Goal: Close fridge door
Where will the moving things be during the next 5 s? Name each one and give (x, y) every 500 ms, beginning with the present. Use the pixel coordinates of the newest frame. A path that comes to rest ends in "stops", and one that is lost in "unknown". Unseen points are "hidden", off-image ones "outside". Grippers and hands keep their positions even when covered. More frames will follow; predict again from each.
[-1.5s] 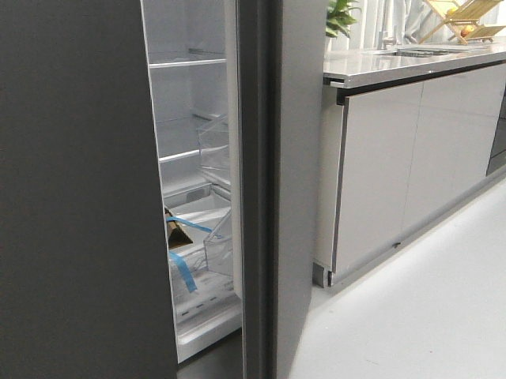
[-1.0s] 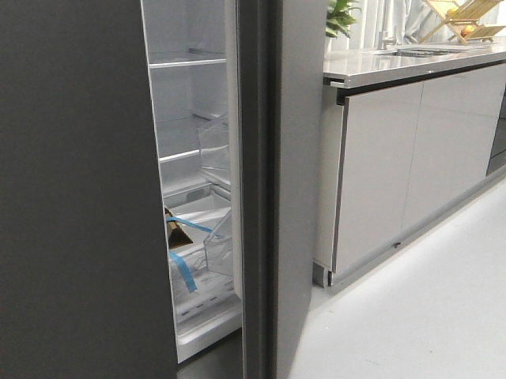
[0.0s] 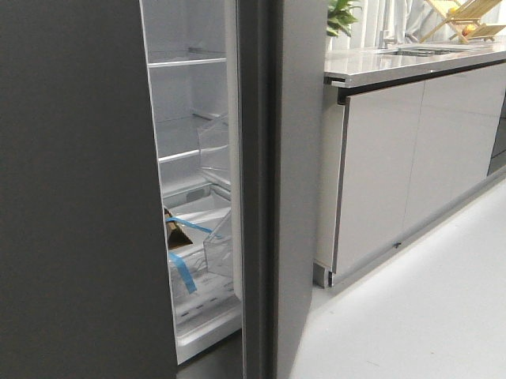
dark grey fridge door: (272, 183) (271, 185) (269, 187) (268, 188) (268, 189) (261, 188) (236, 188) (202, 189) stops

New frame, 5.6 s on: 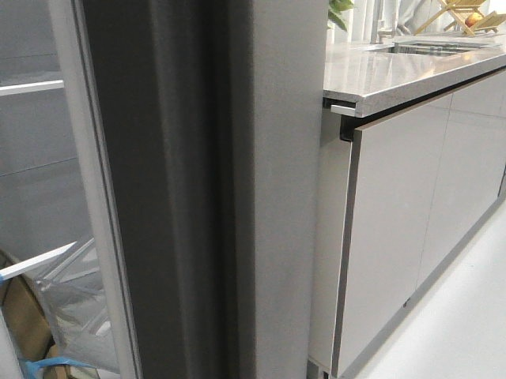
dark grey fridge door: (202, 189) (202, 189) (202, 189) (202, 189) (202, 189) (185, 189) (169, 188) (161, 187) (159, 187) stops

